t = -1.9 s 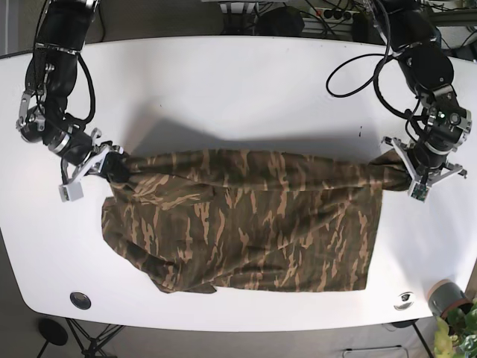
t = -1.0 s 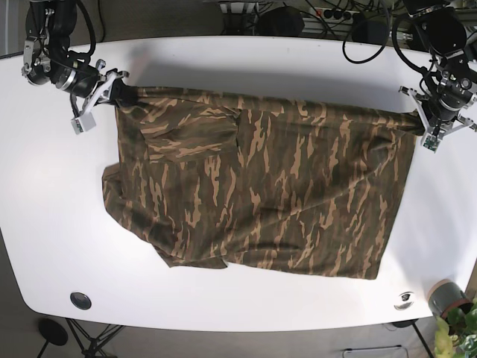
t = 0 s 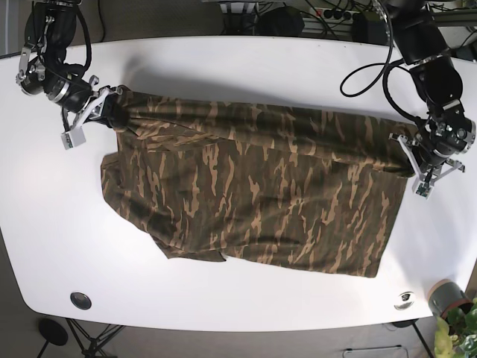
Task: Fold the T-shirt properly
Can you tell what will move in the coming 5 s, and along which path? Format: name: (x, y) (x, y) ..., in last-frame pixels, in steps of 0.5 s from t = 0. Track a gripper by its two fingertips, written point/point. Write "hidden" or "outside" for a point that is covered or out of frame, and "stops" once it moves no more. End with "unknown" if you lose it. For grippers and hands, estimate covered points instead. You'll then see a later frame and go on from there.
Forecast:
robot's left gripper: (413, 174)/(412, 174) (409, 180)/(408, 180) (418, 185)/(403, 178) (427, 185)/(411, 179) (406, 164)/(390, 158) stops
robot's right gripper: (123, 124)/(122, 125) (122, 125)/(121, 125) (129, 128)/(114, 131) (118, 130)/(95, 132) (131, 107)/(108, 108) (123, 100)/(111, 100) (91, 103)/(88, 103) (123, 97)/(95, 100) (128, 98)/(104, 96) (127, 99)/(118, 97) (120, 97)/(117, 97)

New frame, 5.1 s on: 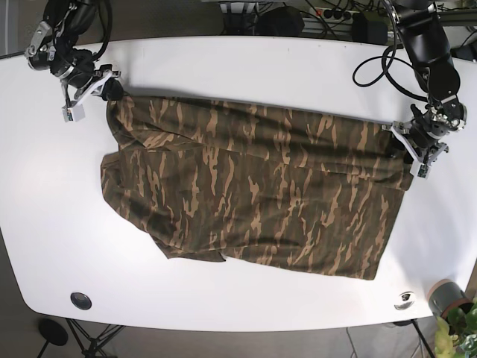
camouflage T-shirt: (259, 184) (258, 185) (259, 183) (262, 181) (262, 180) (263, 179) (267, 164) (268, 147) (268, 137) stops
robot's left gripper: (405, 160)/(390, 156) (409, 160)/(393, 155) (413, 159)/(397, 154) (413, 159)/(397, 154) (413, 159)/(397, 154) (412, 149)/(397, 144) (422, 113)/(406, 109) (420, 83)/(403, 77) (431, 100)/(413, 95) (435, 121)/(417, 116) (417, 117)/(399, 111)
robot's right gripper: (117, 98)/(114, 98) (90, 106)/(87, 107) (89, 99)/(71, 106) (117, 94)/(98, 98) (132, 119)/(120, 120) (143, 113)/(133, 115) (133, 96)/(123, 99) (123, 83)/(114, 87) (122, 81)/(112, 85) (128, 106)/(117, 111) (141, 118)/(130, 122)

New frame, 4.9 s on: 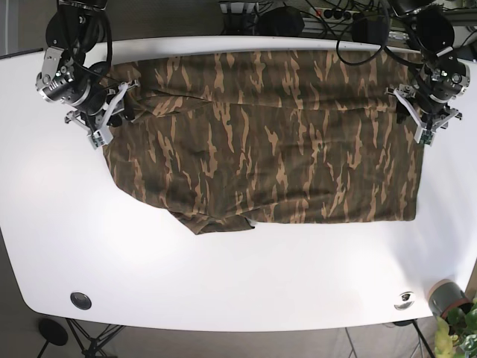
robot's left gripper: (418, 121)/(400, 115) (418, 124)/(400, 118) (420, 138)/(402, 133) (420, 138)/(402, 133) (420, 138)/(402, 132) (422, 144)/(404, 138) (425, 144)/(407, 138) (440, 169)/(422, 168) (449, 203)/(429, 210) (432, 203)/(412, 213) (419, 207)/(398, 214)
robot's right gripper: (134, 118)/(123, 123) (139, 150)/(129, 154) (135, 202)/(119, 206) (149, 218)/(134, 221) (155, 206)/(139, 208) (176, 206)/(152, 210) (196, 211)/(172, 216) (185, 214)/(182, 214) (179, 218)/(178, 218) (176, 223)/(174, 223) (182, 219)/(168, 221)

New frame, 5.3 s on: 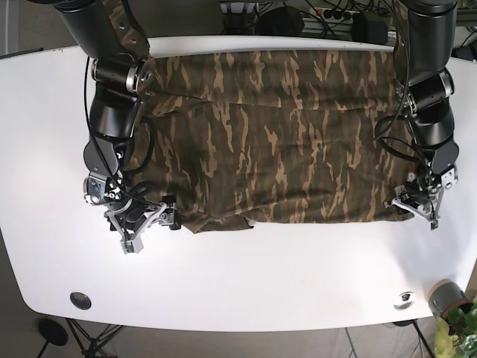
camouflage T-shirt: (268, 137) (268, 137) (268, 137) (267, 142) (267, 146) (267, 146) (267, 146) (265, 149) (262, 154) (260, 152) (258, 139)
robot's left gripper: (409, 210)/(400, 212) (402, 211)/(402, 211) (406, 214)/(405, 214) (407, 217)/(407, 217) (413, 220)/(412, 220) (413, 220)/(412, 220) (412, 214)/(411, 214) (412, 215)/(411, 215) (403, 216)/(402, 216) (404, 218)/(403, 217) (400, 190)/(399, 189)
robot's right gripper: (178, 225)/(146, 227) (197, 218)/(165, 219) (185, 215)/(181, 216) (171, 230)/(169, 230) (157, 238)/(155, 238) (193, 231)/(158, 236) (197, 227)/(165, 228) (182, 227)/(180, 227) (160, 240)/(158, 240) (140, 229)/(138, 229) (134, 197)/(132, 198)

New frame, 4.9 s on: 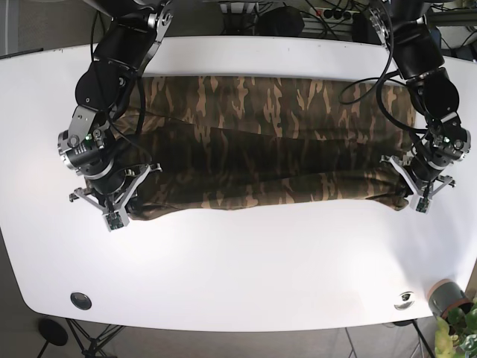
camouflage T-shirt: (259, 142) (255, 127) (254, 123) (255, 119) (257, 119) stops
robot's left gripper: (401, 195)/(400, 194) (406, 168)/(406, 168) (405, 147)/(405, 147) (411, 144)/(410, 144) (422, 143)/(403, 136) (417, 158)/(398, 149) (413, 139)/(395, 132) (413, 138)/(394, 131) (412, 138)/(394, 131) (415, 138)/(397, 131) (415, 141)/(397, 134)
robot's right gripper: (132, 206)/(130, 206) (141, 156)/(139, 157) (150, 133)/(148, 133) (137, 118)/(135, 118) (149, 122)/(127, 124) (148, 160)/(113, 160) (165, 166)/(134, 162) (163, 160)/(152, 159) (139, 153)/(137, 153) (133, 124)/(131, 124) (132, 122)/(116, 120)

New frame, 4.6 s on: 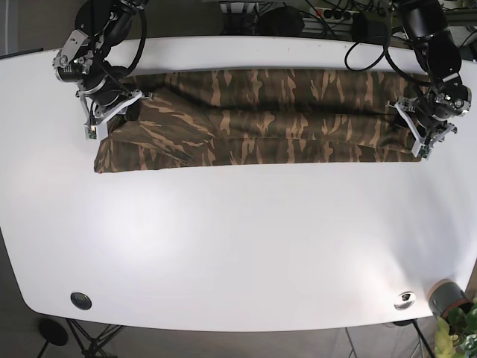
camouflage T-shirt: (259, 119) (259, 119) (259, 119) (259, 122) (256, 137) (254, 159) stops
robot's left gripper: (415, 138)/(397, 131) (416, 144)/(398, 137) (423, 166)/(403, 158) (404, 135)/(385, 127) (401, 152)/(383, 146) (394, 165)/(376, 159) (416, 180)/(393, 176) (429, 167)/(406, 170) (428, 157)/(406, 161) (418, 157)/(398, 161) (402, 160)/(396, 160)
robot's right gripper: (133, 117)/(131, 117) (137, 125)/(113, 122) (183, 130)/(163, 134) (176, 119)/(157, 123) (171, 141)/(154, 143) (158, 172)/(142, 172) (156, 168)/(139, 169) stops

